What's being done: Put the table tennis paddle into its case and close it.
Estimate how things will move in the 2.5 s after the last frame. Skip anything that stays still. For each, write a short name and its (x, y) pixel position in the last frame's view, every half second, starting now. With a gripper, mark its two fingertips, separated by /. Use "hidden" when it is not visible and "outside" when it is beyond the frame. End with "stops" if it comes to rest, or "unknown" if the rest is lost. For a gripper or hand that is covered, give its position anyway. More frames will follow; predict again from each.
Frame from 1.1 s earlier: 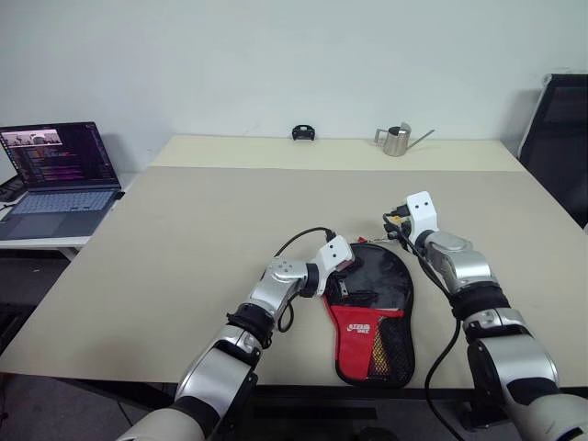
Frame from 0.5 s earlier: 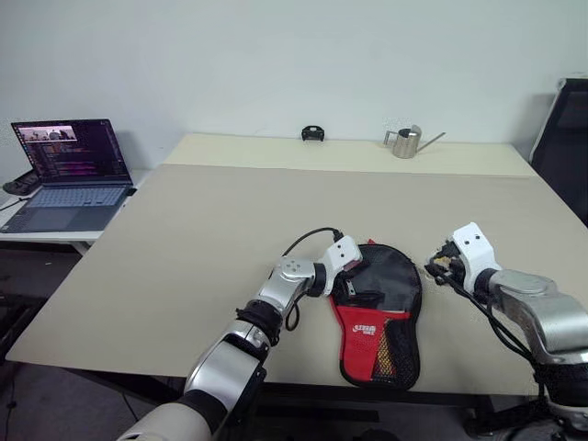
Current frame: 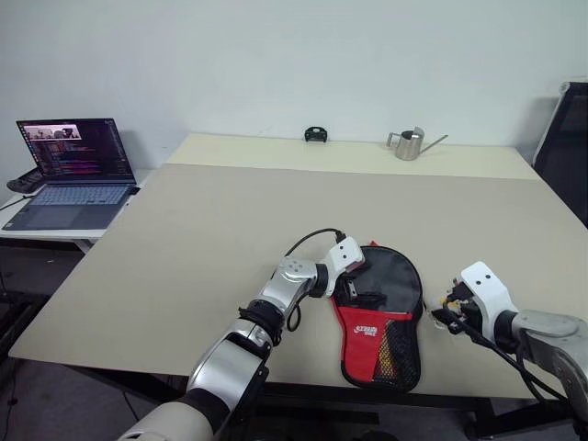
white and yellow plush zipper charm: (444, 309) (455, 354) (450, 391) (426, 411) (401, 420) (395, 425)
right gripper: (439, 305)/(432, 314) (447, 350)/(440, 361) (440, 390)/(433, 401) (415, 403)/(410, 426) (386, 390)/(382, 439) (393, 332)/(379, 387)

